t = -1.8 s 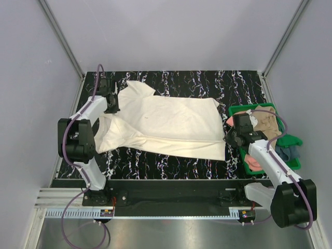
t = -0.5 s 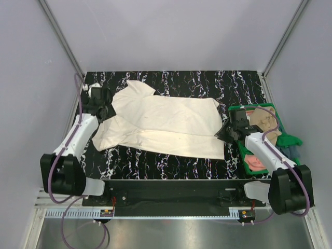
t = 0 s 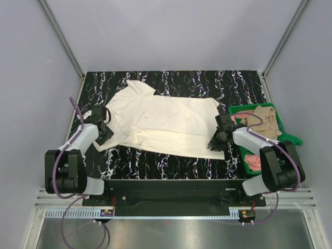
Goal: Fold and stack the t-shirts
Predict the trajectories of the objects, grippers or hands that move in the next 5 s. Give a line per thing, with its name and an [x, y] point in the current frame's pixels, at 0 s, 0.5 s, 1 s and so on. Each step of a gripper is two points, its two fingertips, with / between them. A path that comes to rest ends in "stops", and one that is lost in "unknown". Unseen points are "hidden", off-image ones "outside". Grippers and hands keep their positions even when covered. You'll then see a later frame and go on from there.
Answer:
robot's left gripper: [104, 143]/[108, 138] [92, 136]/[96, 132] [98, 154]/[99, 145] [100, 155]/[101, 146] [101, 149]/[101, 149] [91, 141]/[91, 141] [91, 131]/[91, 131] [86, 123]/[91, 118] [113, 117]/[117, 114] [114, 123]/[119, 120] [119, 122]/[120, 121]
robot's right gripper: [208, 148]/[211, 149] [216, 151]/[219, 153] [214, 150]/[217, 152] [211, 141]/[213, 143] [194, 143]/[196, 144] [207, 157]/[208, 158] [212, 162]/[214, 162] [211, 158]/[213, 159] [208, 155]/[210, 155] [207, 151]/[209, 152] [207, 151]/[209, 152]

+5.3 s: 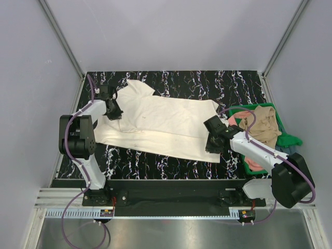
robot's left gripper: [120, 118]/[120, 118] [125, 111]/[125, 111] [133, 105]/[133, 105] [131, 106]/[131, 106] [132, 108]/[137, 106] [122, 121]/[123, 120] [127, 122]/[127, 122] [142, 115]/[142, 115] [133, 112]/[133, 112] [147, 118]/[148, 118] [118, 117]/[119, 117]
robot's right gripper: [207, 151]/[209, 151] [207, 150]/[210, 151] [208, 150]/[210, 151] [209, 150]/[211, 150] [203, 142]/[206, 143] [202, 141]/[205, 142] [201, 140]/[204, 141] [201, 140]/[204, 141] [200, 141]/[203, 142] [200, 141]/[203, 143] [197, 145]/[200, 146]

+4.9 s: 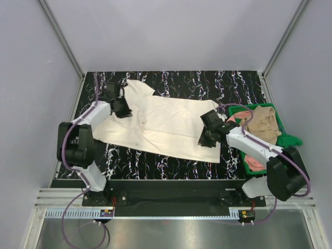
robot's left gripper: [130, 115]/[132, 115] [101, 134]/[101, 134] [94, 131]/[95, 131] [87, 129]/[90, 128] [106, 127]/[109, 125] [94, 144]/[96, 143] [91, 127]/[96, 121] [108, 132]/[112, 127] [110, 138]/[114, 133] stops
robot's right gripper: [198, 143]/[201, 144] [198, 151]/[201, 152] [206, 155]/[208, 156] [204, 148]/[210, 151] [168, 119]/[174, 122] [155, 124]/[161, 127] [139, 129]/[145, 132] [137, 128]/[142, 132] [140, 124]/[145, 127] [140, 119]/[144, 122] [136, 122]/[140, 126]

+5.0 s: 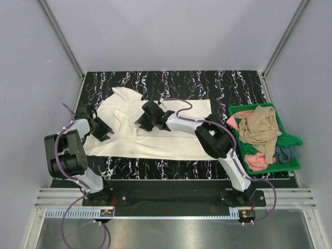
robot's left gripper: [109, 138]/[113, 134] [109, 138]/[112, 134] [109, 138]/[112, 134] [107, 138]/[111, 134] [101, 127]/[107, 121] [111, 143]/[116, 136] [99, 152]/[104, 147] [93, 127]/[101, 120] [82, 99]/[89, 93] [90, 113]/[95, 108] [98, 103]/[102, 98]
robot's right gripper: [136, 122]/[140, 126] [138, 126]/[140, 128] [140, 120]/[140, 120] [145, 124]/[145, 124] [147, 123]/[152, 125] [183, 151]/[186, 153] [190, 157]/[193, 159] [185, 147]/[189, 149] [190, 104]/[196, 105] [197, 97]/[204, 100] [199, 95]/[206, 98]

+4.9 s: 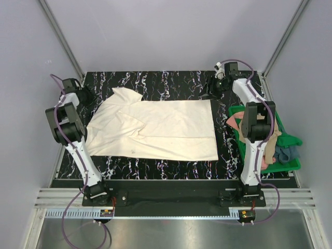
robot's left gripper: [97, 103]/[101, 99] [100, 102]/[104, 98] [103, 102]/[104, 101] [104, 101]/[104, 101] [105, 101]/[105, 101] [104, 100]/[104, 100] [102, 98]/[102, 98] [101, 103]/[101, 103] [96, 105]/[96, 105] [95, 110]/[99, 107] [99, 104]/[105, 99]
robot's right gripper: [199, 95]/[206, 98] [201, 99]/[208, 101] [204, 99]/[211, 100] [205, 99]/[212, 100] [208, 100]/[208, 100] [209, 99]/[209, 99] [209, 96]/[209, 96] [212, 97]/[212, 97] [214, 98]/[214, 98] [215, 103]/[215, 103] [212, 100]/[212, 100]

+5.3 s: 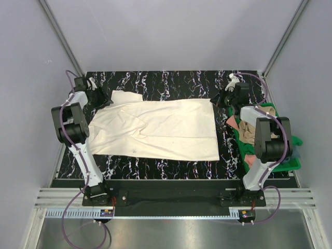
cream t-shirt: [152, 129] [152, 129] [152, 130] [152, 132] [152, 136] stops
robot's left gripper: [107, 107]/[113, 103] [112, 107]/[112, 107] [106, 103]/[106, 103] [103, 113]/[103, 113] [102, 118]/[102, 118] [102, 123]/[102, 123] [101, 131]/[103, 129] [103, 121]/[107, 118] [145, 110]/[149, 110] [154, 128]/[158, 128] [153, 131]/[157, 131]
robot's right gripper: [211, 100]/[211, 100] [211, 102]/[211, 102] [212, 103]/[212, 103] [215, 109]/[215, 109] [217, 115]/[217, 115] [218, 122]/[218, 122] [218, 127]/[221, 129] [210, 121]/[213, 122] [196, 125]/[199, 126] [198, 132]/[200, 133] [203, 131]/[205, 132]

